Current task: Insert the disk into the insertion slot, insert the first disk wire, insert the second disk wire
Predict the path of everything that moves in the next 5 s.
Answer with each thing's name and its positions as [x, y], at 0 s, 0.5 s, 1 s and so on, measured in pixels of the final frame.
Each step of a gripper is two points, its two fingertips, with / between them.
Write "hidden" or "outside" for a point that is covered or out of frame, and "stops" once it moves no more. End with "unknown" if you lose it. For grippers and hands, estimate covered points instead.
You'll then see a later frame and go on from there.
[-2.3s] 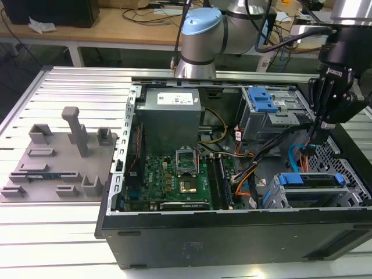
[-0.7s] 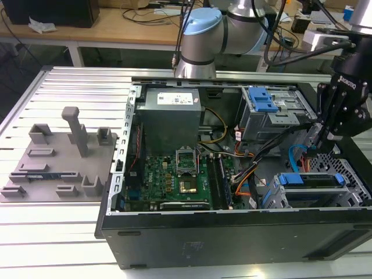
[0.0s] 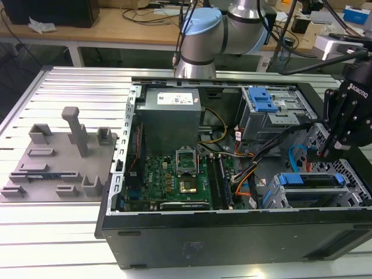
gripper: [330, 153]/[332, 156] [331, 155]/[333, 158] [331, 155]/[333, 158] [332, 157]/[334, 160] [333, 161]/[335, 164] [331, 161]/[332, 164] [330, 160]/[331, 163] [331, 161]/[333, 163] [331, 161]/[333, 163] [331, 162]/[333, 165] [331, 164]/[333, 166]

